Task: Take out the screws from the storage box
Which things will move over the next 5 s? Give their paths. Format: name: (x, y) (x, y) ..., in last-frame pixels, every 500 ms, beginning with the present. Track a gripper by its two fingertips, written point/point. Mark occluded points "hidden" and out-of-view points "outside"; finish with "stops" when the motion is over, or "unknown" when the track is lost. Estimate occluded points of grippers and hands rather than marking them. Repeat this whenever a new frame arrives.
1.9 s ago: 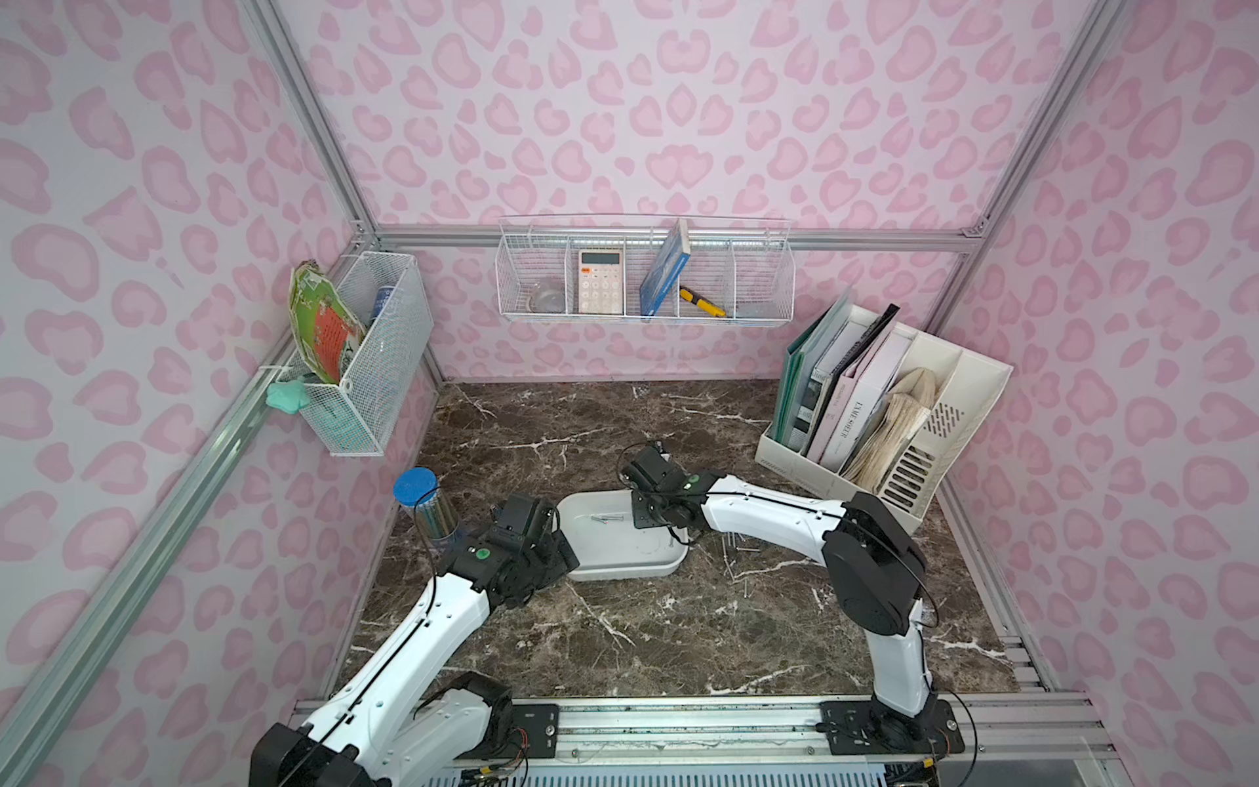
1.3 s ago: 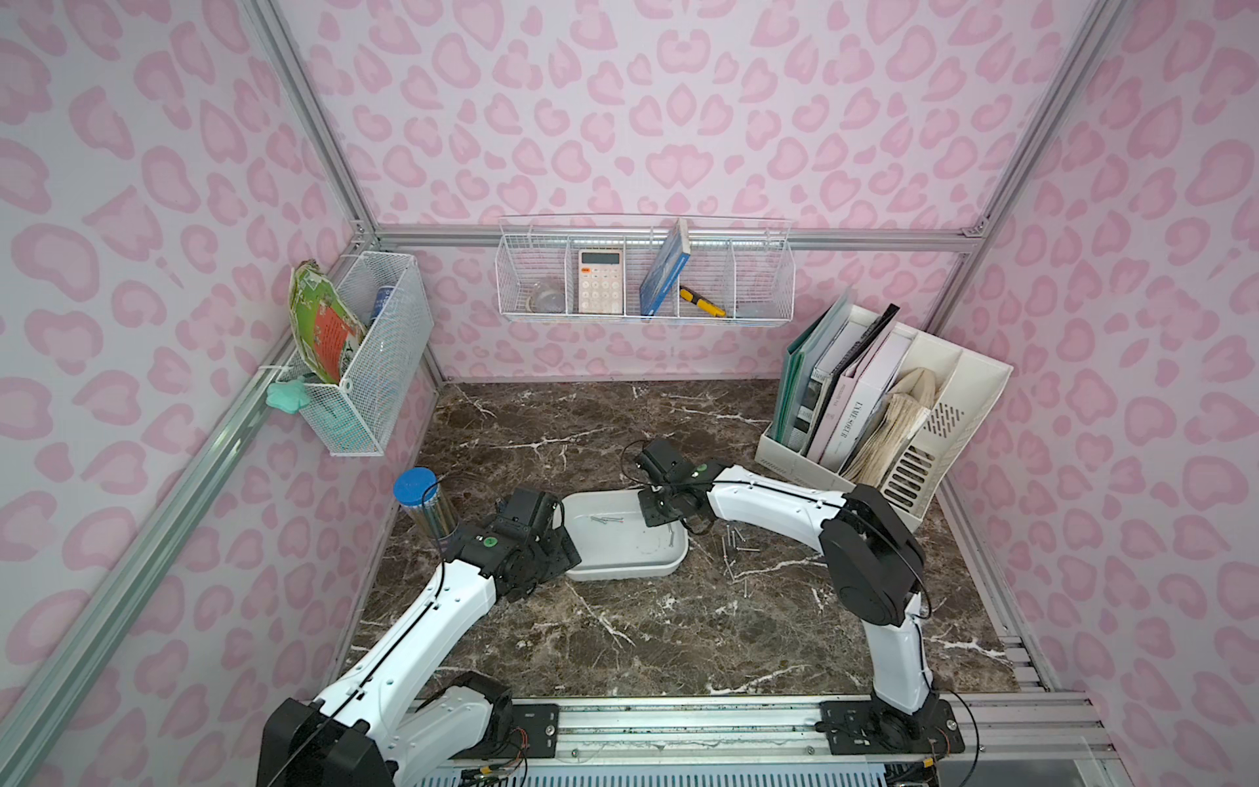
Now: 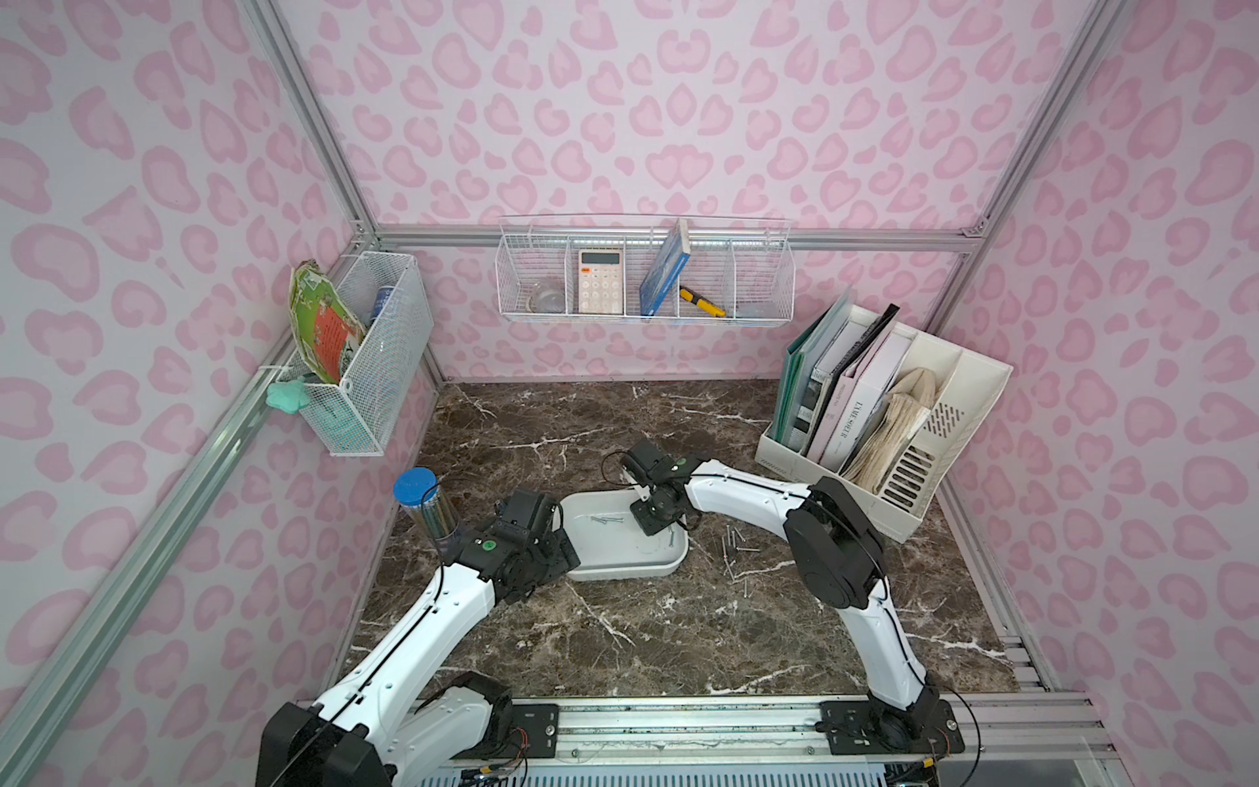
robot's left gripper: (528, 579)/(570, 555) (528, 580)/(570, 556) (526, 579)/(568, 555) (524, 579)/(567, 554) (528, 573)/(569, 548) (537, 559)/(578, 536) (537, 553)/(577, 532) (540, 555)/(580, 534) (544, 554)/(584, 534) (553, 552)/(593, 533) (561, 564)/(599, 543)
robot's right gripper: (648, 521)/(655, 516) (647, 523)/(651, 521) (644, 519)/(645, 518) (639, 502)/(641, 501) (657, 494)/(659, 494) (716, 519)/(717, 519) (729, 554)/(730, 554) (724, 552)/(728, 551) (718, 536)/(725, 535) (661, 503)/(671, 501) (657, 527)/(666, 524)

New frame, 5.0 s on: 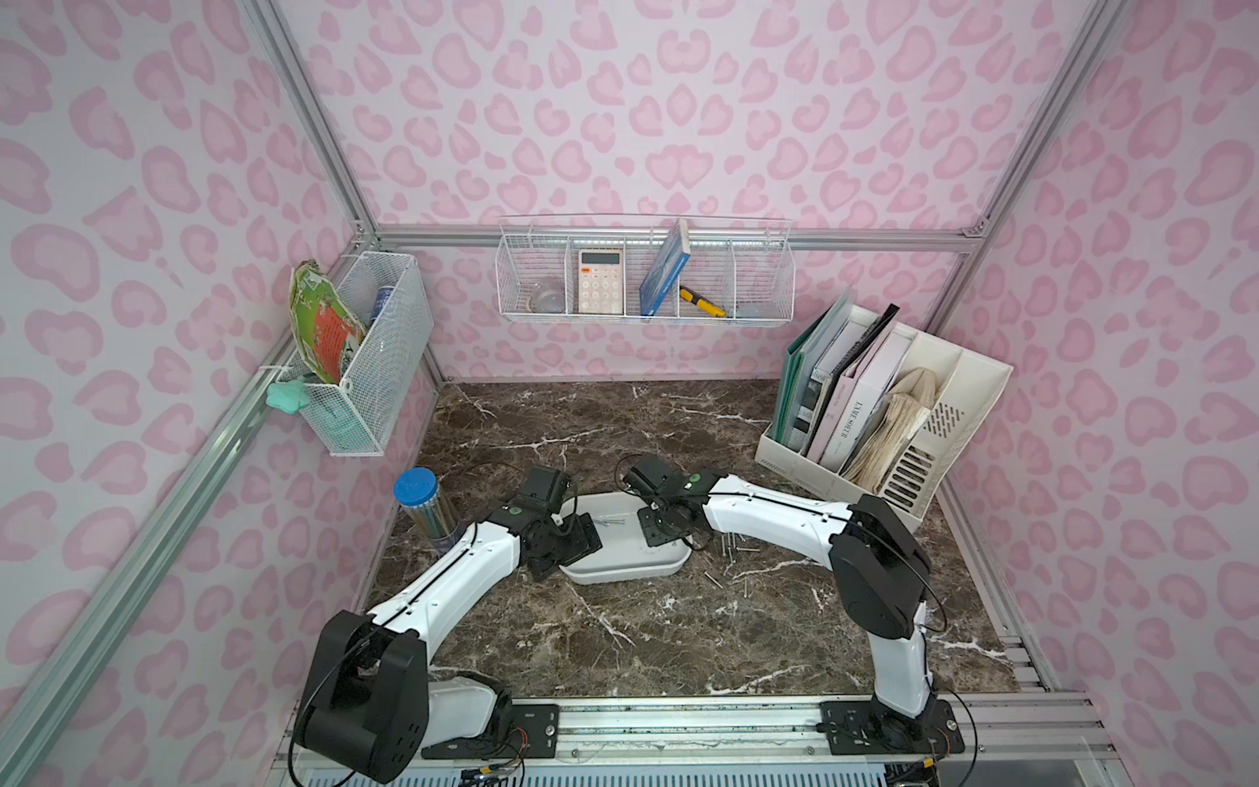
robot's left gripper: (561, 564)/(599, 543) (566, 571)/(603, 549) (567, 574)/(603, 552) (567, 576)/(602, 555) (566, 575)/(603, 554) (563, 573)/(600, 551) (559, 570)/(597, 547) (552, 573)/(590, 548) (548, 574)/(587, 549) (540, 578)/(578, 552) (538, 587)/(575, 562)
robot's right gripper: (657, 527)/(666, 524) (666, 527)/(676, 524) (668, 526)/(678, 523) (670, 522)/(672, 521) (660, 522)/(663, 521) (655, 513)/(657, 513) (704, 505)/(706, 504) (717, 543)/(719, 543) (712, 548)/(716, 547) (694, 512)/(703, 510) (620, 515)/(635, 506)

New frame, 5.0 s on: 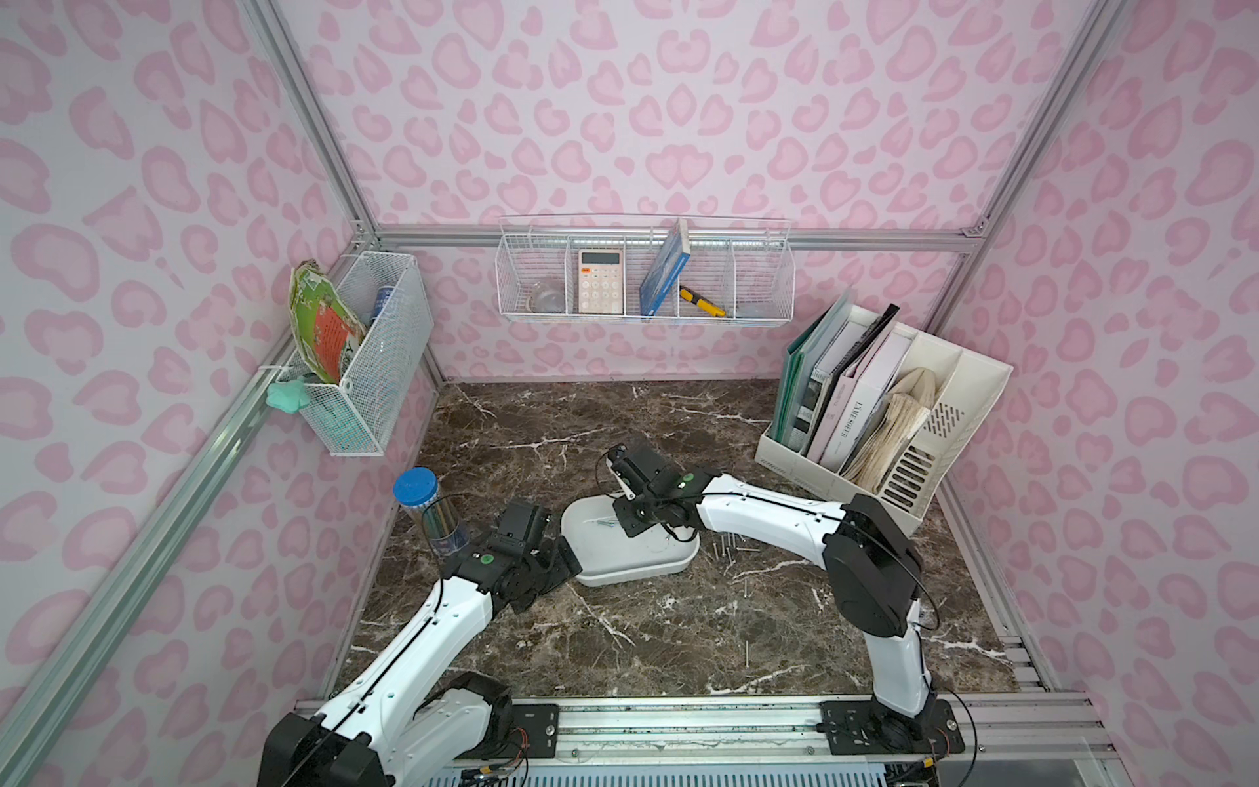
small metal screw: (618, 519) hidden hidden hidden hidden hidden hidden hidden (734, 565) stops
robot's right gripper: (620, 515)/(635, 506) (622, 528)/(636, 516) (617, 526)/(630, 515) (622, 523)/(625, 521) (632, 519)/(633, 518) (673, 499)/(675, 498) (741, 530)/(742, 530) (735, 566)/(737, 566) (720, 536)/(731, 534) (617, 505)/(632, 497) (610, 531)/(623, 520)

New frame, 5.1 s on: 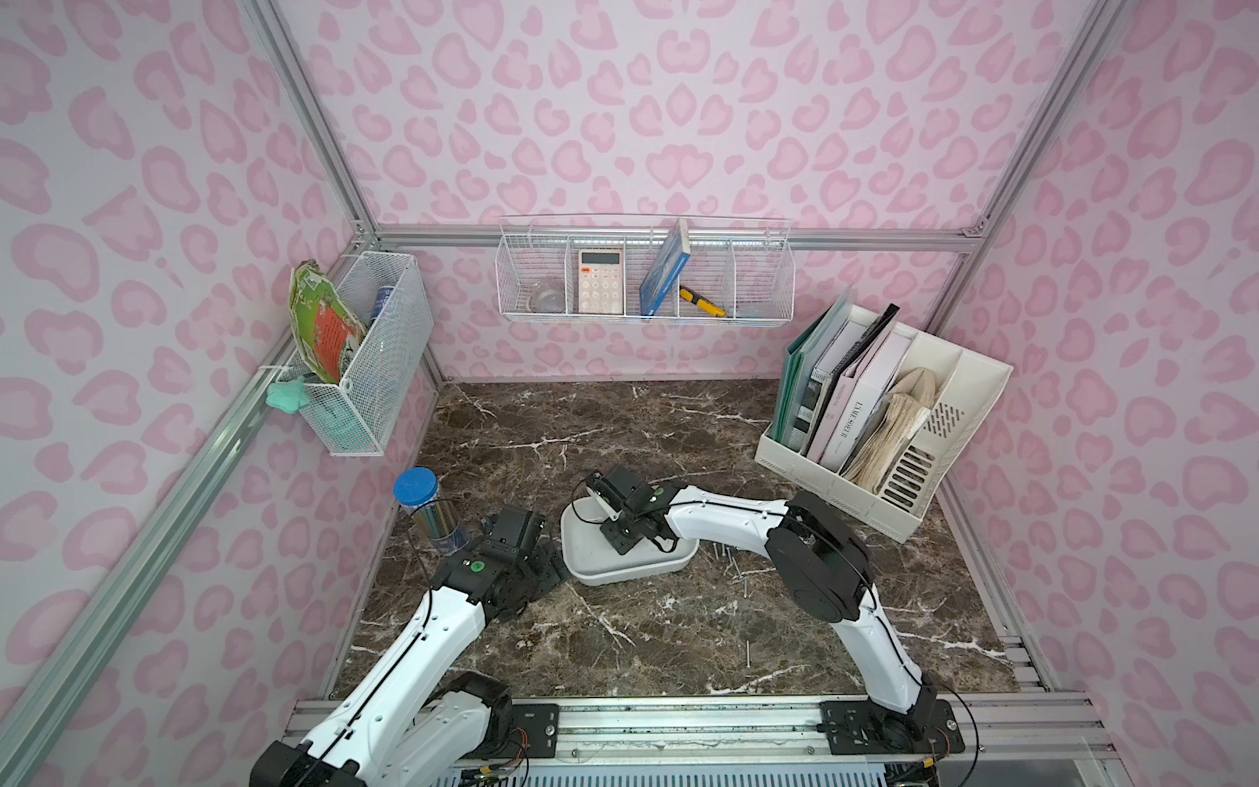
small metal screw: hidden hidden hidden (673, 527) (673, 527) (673, 527) (673, 527) (673, 527) (666, 527) (655, 525) (641, 549)
robot's left gripper: (521, 596)/(561, 568) (518, 599)/(558, 571) (518, 600)/(558, 572) (521, 592)/(560, 563) (536, 575)/(573, 548) (542, 571)/(578, 545) (533, 575)/(571, 549) (523, 580)/(563, 555) (517, 585)/(558, 560) (510, 577)/(552, 550) (500, 579)/(543, 551)
robot's right gripper: (611, 534)/(624, 522) (596, 522)/(604, 515) (605, 522)/(606, 521) (625, 496)/(627, 495) (706, 518)/(708, 517) (719, 575)/(721, 574) (713, 565)/(725, 562) (682, 485)/(701, 482) (669, 499)/(684, 495) (666, 498)/(670, 497) (672, 527)/(675, 527)

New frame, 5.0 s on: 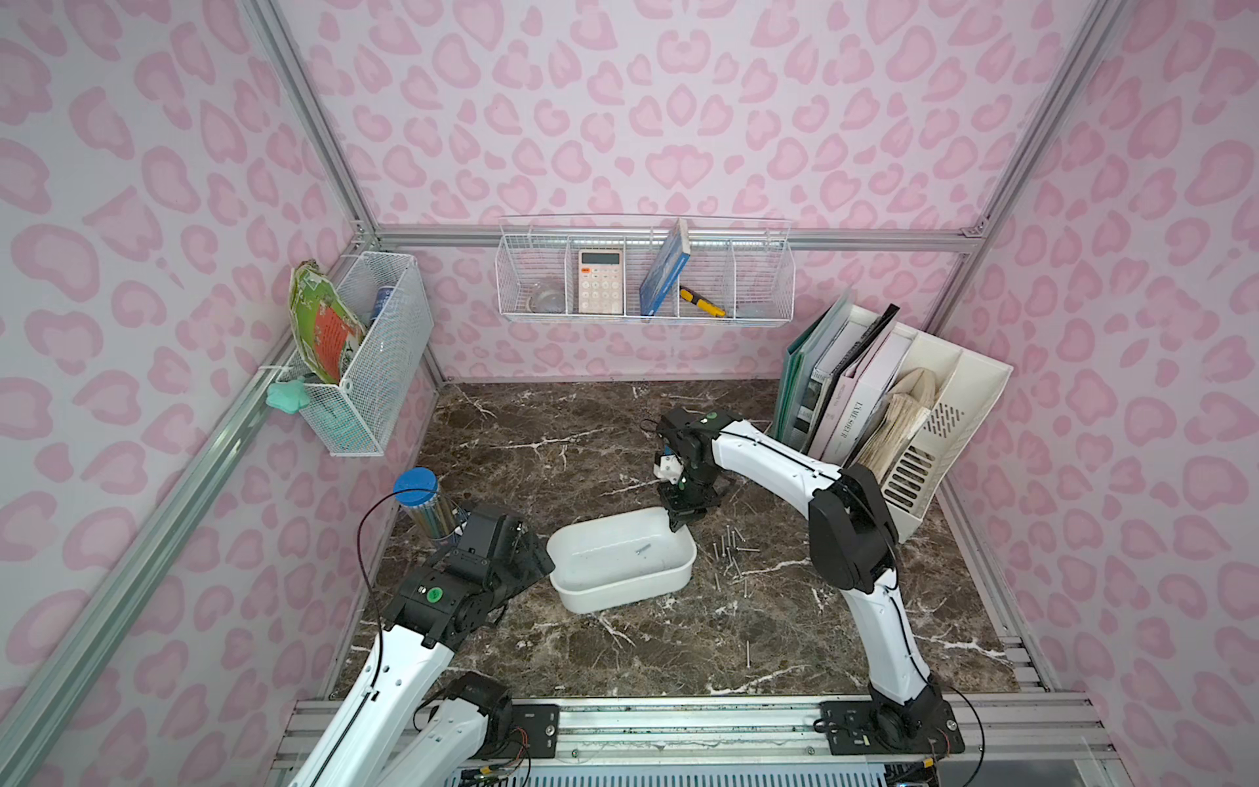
robot's right gripper: (672, 527)/(675, 527) (677, 520)/(680, 519) (672, 516)/(678, 514) (676, 492)/(684, 490) (647, 496)/(656, 495) (630, 515)/(646, 520) (627, 518)/(644, 525) (631, 520)/(643, 525) stops

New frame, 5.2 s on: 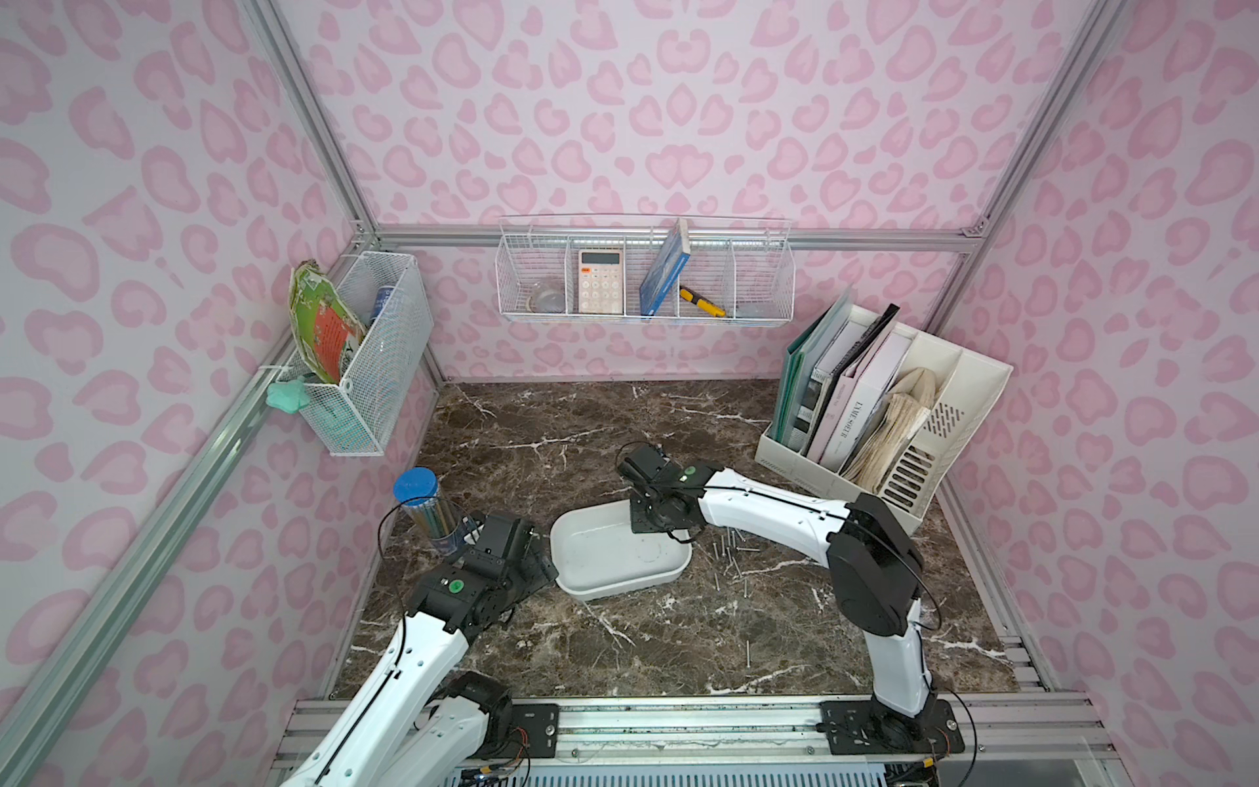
robot's left gripper: (502, 589)/(545, 561) (509, 565)/(554, 540) (505, 542)/(558, 521) (510, 539)/(563, 523) (496, 522)/(551, 507) (474, 493)/(529, 477) (470, 486)/(522, 471) (460, 503)/(510, 486) (458, 506)/(506, 488) (459, 493)/(507, 479) (468, 497)/(515, 483)
robot's right gripper: (647, 518)/(649, 518) (720, 528)/(722, 528) (733, 564)/(735, 564) (724, 576)/(727, 576) (715, 544)/(733, 541) (785, 496)/(828, 492) (863, 491)/(924, 506) (861, 486)/(918, 501) (858, 480)/(911, 494) (841, 485)/(893, 490) (837, 478)/(889, 480)

